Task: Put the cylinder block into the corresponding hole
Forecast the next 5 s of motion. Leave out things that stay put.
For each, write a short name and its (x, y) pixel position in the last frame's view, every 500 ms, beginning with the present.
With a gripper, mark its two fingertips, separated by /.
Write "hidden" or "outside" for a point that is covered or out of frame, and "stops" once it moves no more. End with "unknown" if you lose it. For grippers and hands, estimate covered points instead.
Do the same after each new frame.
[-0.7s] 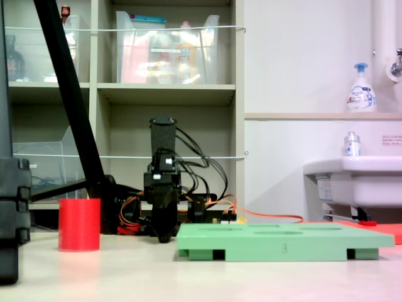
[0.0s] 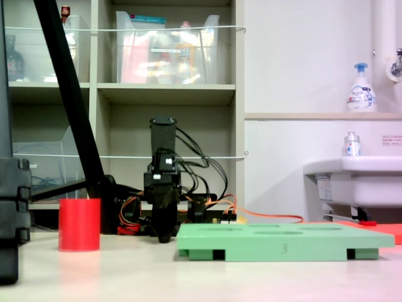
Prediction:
red cylinder block: (79, 225) (79, 225) (79, 225) (79, 225) (79, 225) (78, 224) (75, 209) (112, 155) (213, 174) (314, 193) (320, 203)
black robot gripper: (166, 242)/(162, 242) (144, 223)/(140, 223) (121, 205)/(117, 205) (98, 186)/(95, 186) (101, 199)/(83, 195) (83, 215)/(67, 209) (84, 202)/(57, 202) (126, 148)/(86, 156) (231, 170)/(196, 172) (337, 191)/(306, 187) (343, 204)/(313, 201)

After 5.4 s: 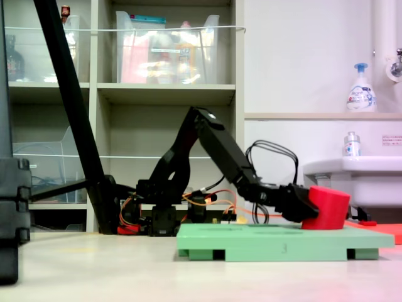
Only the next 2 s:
red cylinder block: (325, 212) (321, 223) stops
black robot gripper: (347, 213)/(318, 213) (330, 204)/(301, 216) (291, 120)/(288, 122) (165, 157)/(161, 157) (164, 228)/(160, 228)

